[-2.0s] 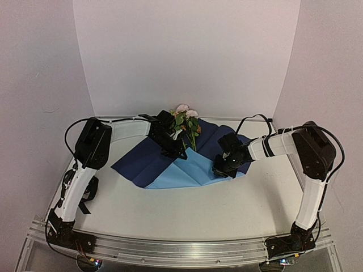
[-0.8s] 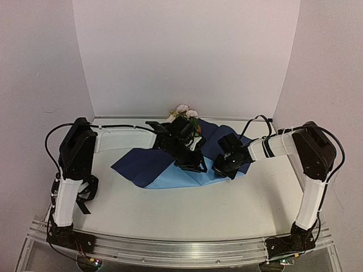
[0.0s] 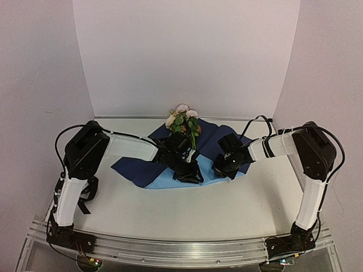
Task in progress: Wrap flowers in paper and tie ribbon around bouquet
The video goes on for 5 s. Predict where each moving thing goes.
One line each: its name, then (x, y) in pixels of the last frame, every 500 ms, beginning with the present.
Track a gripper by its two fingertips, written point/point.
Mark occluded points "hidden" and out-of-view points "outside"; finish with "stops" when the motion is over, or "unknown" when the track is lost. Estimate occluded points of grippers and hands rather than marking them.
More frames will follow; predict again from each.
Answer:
left gripper: (203, 181)/(200, 184) (201, 184)/(198, 187) (199, 185)/(195, 187) (192, 186)/(189, 188) (182, 186)/(179, 189) (172, 187)/(169, 190) (163, 191)/(159, 194) (152, 190)/(148, 193) (153, 178)/(149, 181) (171, 163)/(167, 166) (182, 165)/(177, 168)
right gripper: (212, 168)/(216, 174) (212, 168)/(215, 173) (212, 168)/(215, 173) (213, 168)/(215, 173) (213, 167)/(215, 173) (213, 167)/(215, 173) (213, 167)/(215, 173) (213, 167)/(215, 173) (215, 168)/(219, 172) (218, 170)/(222, 174) (221, 176)/(225, 179)

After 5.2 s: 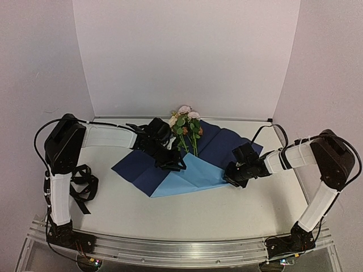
left gripper: (186, 168)/(181, 171) (190, 172)/(185, 174) (194, 175)/(189, 178) stops
right gripper: (223, 178)/(226, 182) (220, 173)/(224, 176) (218, 167)/(223, 171) (204, 161)/(211, 164) (200, 166)/(209, 166) (203, 166)/(212, 167) (207, 165)/(215, 167) (212, 165)/(218, 167) (211, 167)/(217, 168) (207, 171)/(213, 172) (202, 175)/(208, 175)

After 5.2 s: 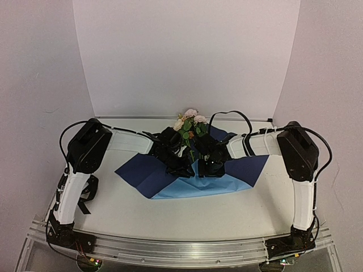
blue wrapping paper: (192, 163) (192, 163) (192, 163) (192, 163) (193, 163) (197, 162) (203, 160) (204, 160) (208, 160) (212, 161) (213, 161)
left gripper: (195, 175)/(190, 177) (167, 166)/(159, 171) (131, 169)/(121, 177) (127, 167)/(120, 175) (128, 166)/(126, 169) (133, 156)/(132, 159) (150, 140)/(149, 143) (155, 137)/(154, 139) (167, 131)/(166, 133) (182, 128)/(181, 130) (191, 139)/(189, 141)

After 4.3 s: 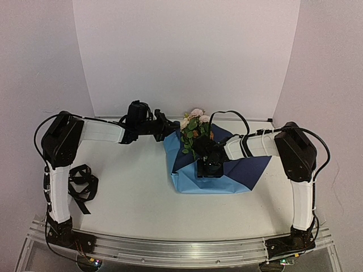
left gripper: (179, 125)/(178, 127) (188, 135)/(187, 138) (191, 139)/(189, 141) (191, 140)/(190, 142) (191, 140)/(190, 142) (193, 140)/(192, 143) (196, 144)/(195, 147) (196, 144)/(195, 147) (197, 144)/(195, 147) (198, 145)/(197, 148) (200, 144)/(197, 151)
right gripper: (199, 177)/(205, 176) (199, 177)/(206, 176) (200, 175)/(209, 174) (200, 174)/(212, 174) (194, 182)/(211, 180) (195, 184)/(211, 182) (198, 178)/(214, 178) (197, 167)/(213, 172) (190, 159)/(204, 165) (190, 159)/(198, 163) (194, 159)/(197, 161)

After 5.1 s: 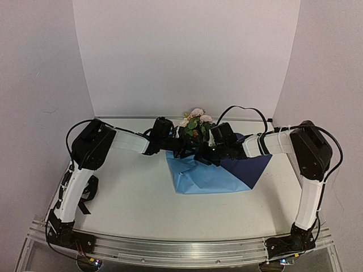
blue wrapping paper: (213, 162) (214, 160) (215, 160) (215, 160) (215, 160) (216, 160) (216, 159) (217, 158) (218, 158) stops
left gripper: (200, 143)/(197, 152) (197, 130)/(190, 139) (184, 148)/(179, 155) (186, 167)/(182, 172) (186, 181)/(181, 191) (193, 181)/(188, 192) (200, 177)/(196, 186) (197, 179)/(192, 190) (190, 178)/(184, 191) (187, 166)/(184, 170) (196, 160)/(194, 164)
right gripper: (194, 159)/(197, 160) (198, 155)/(200, 158) (200, 158)/(202, 161) (200, 158)/(202, 161) (200, 158)/(202, 161) (200, 158)/(202, 161) (200, 158)/(202, 161) (201, 157)/(203, 160) (204, 157)/(205, 160) (208, 163)/(210, 166) (211, 163)/(212, 166)

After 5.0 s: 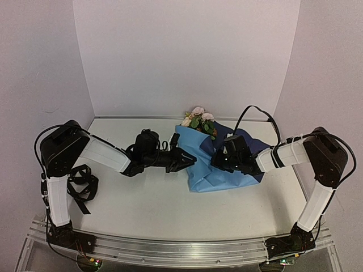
left gripper: (197, 159)/(195, 163) (198, 168)/(196, 171) (200, 164)/(198, 168) (200, 164)/(198, 169) (201, 165)/(198, 170) (201, 166)/(198, 171) (200, 166)/(198, 172) (199, 164)/(196, 170) (196, 157)/(193, 163) (193, 149)/(189, 153) (192, 154)/(189, 158)
right gripper: (211, 163)/(213, 165) (212, 162)/(213, 164) (211, 150)/(215, 156) (205, 157)/(209, 164) (197, 168)/(203, 177) (190, 180)/(196, 190) (187, 178)/(192, 189) (190, 176)/(193, 187) (198, 182)/(199, 191) (201, 184)/(203, 190) (199, 182)/(202, 189)

